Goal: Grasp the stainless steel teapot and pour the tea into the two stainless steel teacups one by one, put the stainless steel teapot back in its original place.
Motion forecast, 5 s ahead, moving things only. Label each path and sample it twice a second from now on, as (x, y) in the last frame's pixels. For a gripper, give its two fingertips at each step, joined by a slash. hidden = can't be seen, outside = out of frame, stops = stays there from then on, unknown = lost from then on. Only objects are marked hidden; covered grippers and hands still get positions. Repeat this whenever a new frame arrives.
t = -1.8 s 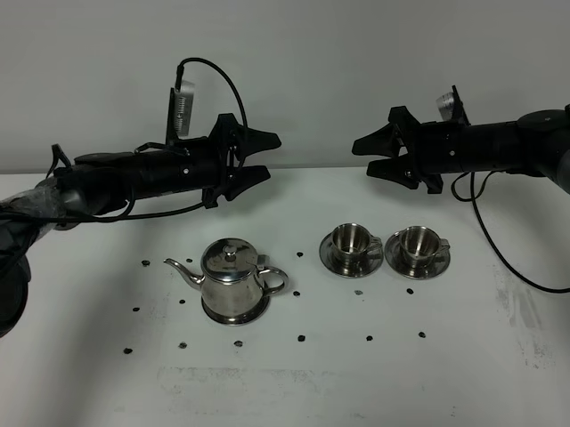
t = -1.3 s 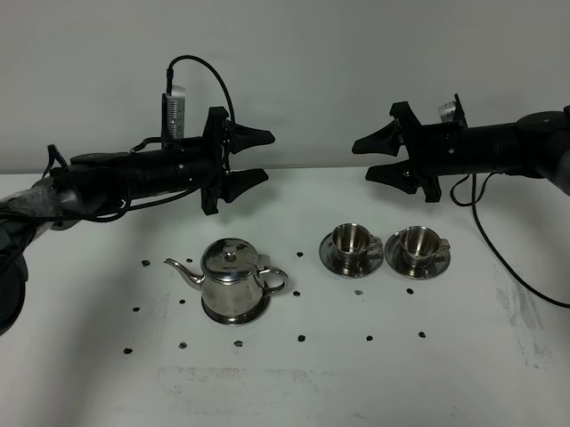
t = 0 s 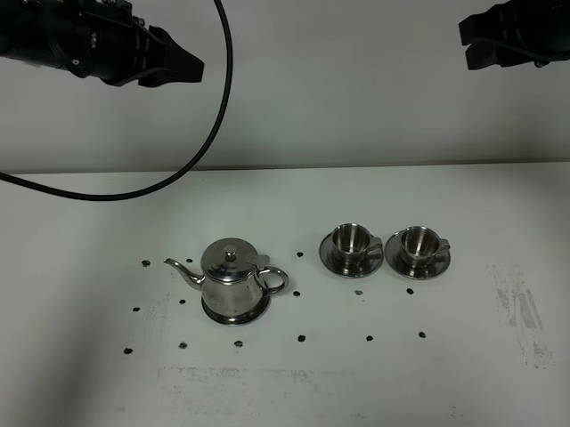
left gripper: (201, 73)/(202, 67) (152, 119)/(166, 99) (150, 147)/(166, 121) (149, 175)/(167, 143) (150, 184)/(173, 150) (223, 183)/(234, 158) (267, 201)/(266, 174) (273, 211)/(268, 183) (275, 230)/(272, 201) (294, 258)/(297, 225) (318, 263)/(326, 229)
right gripper: (468, 59)/(460, 33) (518, 92)/(519, 85) outside outside outside outside outside outside outside outside outside

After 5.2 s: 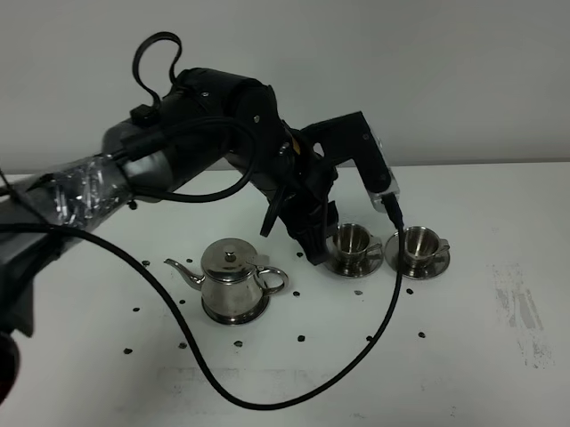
round steel teapot saucer: (235, 298) (235, 298) (235, 298) (235, 298) (233, 299) (229, 301) (226, 304) stops
left gripper: (322, 260)/(331, 228) (303, 284)/(318, 259) (286, 297)/(303, 276) (276, 300)/(291, 280) (276, 306)/(288, 283) (276, 313)/(285, 289) (268, 325)/(279, 301) (266, 322)/(278, 299) (272, 332)/(287, 319) (253, 353)/(276, 340) (234, 367)/(254, 350)

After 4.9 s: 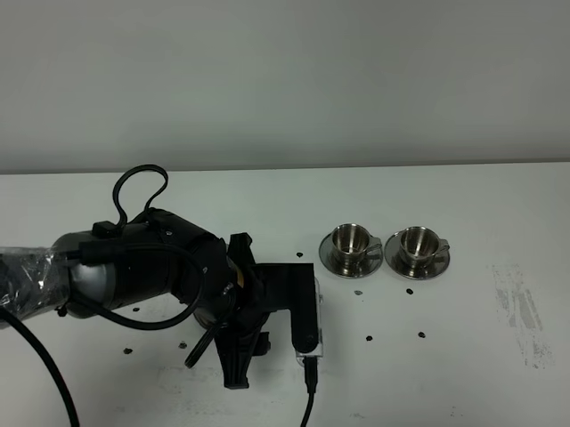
left gripper: (239, 363)/(260, 347) (218, 377)/(235, 360) (209, 385)/(226, 366) (201, 383)/(215, 362) (205, 374)/(176, 360) (201, 343)/(179, 330) (197, 313)/(181, 300) (204, 314)/(182, 301) (212, 315)/(184, 302) (220, 316)/(185, 303) (215, 317)/(189, 306)

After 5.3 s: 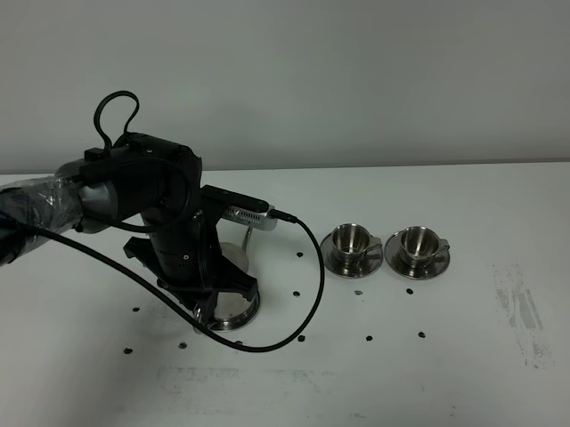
stainless steel teapot: (224, 284) (221, 281) (227, 248) (237, 222) (262, 215) (285, 208) (282, 208) (288, 209) (284, 207) stops
left gripper: (208, 318)/(195, 310) (202, 313)/(191, 305) (204, 277)/(194, 269) (212, 247)/(203, 240) (233, 234)/(227, 226) (253, 220)/(251, 212) (249, 217)/(251, 209) (255, 217)/(257, 209) (251, 213)/(254, 205) (252, 210)/(254, 202) (252, 206)/(255, 198)

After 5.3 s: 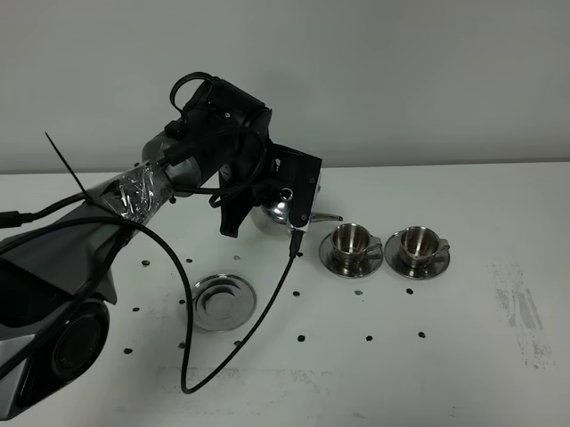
stainless steel teapot: (284, 202) (286, 198) (286, 194) (285, 191) (286, 189) (287, 187) (289, 186) (288, 185) (289, 186) (291, 195) (293, 205)
left gripper: (252, 204)/(255, 196) (254, 196)/(257, 188) (255, 189)/(258, 181) (254, 184)/(257, 176) (256, 180)/(258, 172) (257, 177)/(259, 169) (259, 173)/(262, 165) (259, 170)/(262, 162) (261, 170)/(264, 162) (262, 188)/(264, 180) (263, 206)/(265, 198)

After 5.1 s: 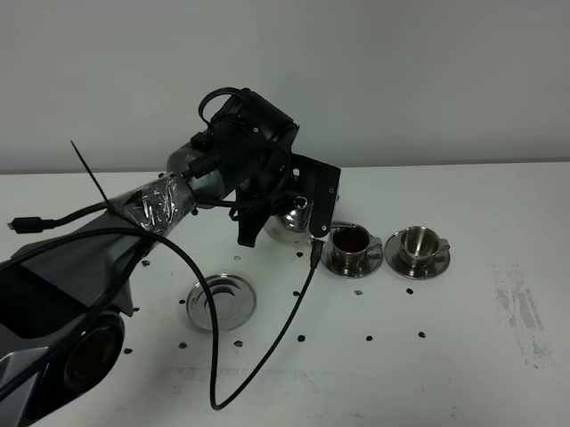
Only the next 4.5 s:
stainless steel teapot: (294, 207) (287, 177) (295, 195) (305, 184) (316, 174) (332, 170) (355, 174) (360, 180) (363, 185) (363, 180)
left gripper: (263, 211)/(265, 203) (254, 198)/(248, 190) (273, 221)/(265, 214) (279, 210)/(271, 203) (285, 200)/(278, 192) (299, 194)/(293, 186) (323, 194)/(321, 186) (326, 189)/(327, 181) (329, 186)/(331, 178) (329, 178)/(331, 170)

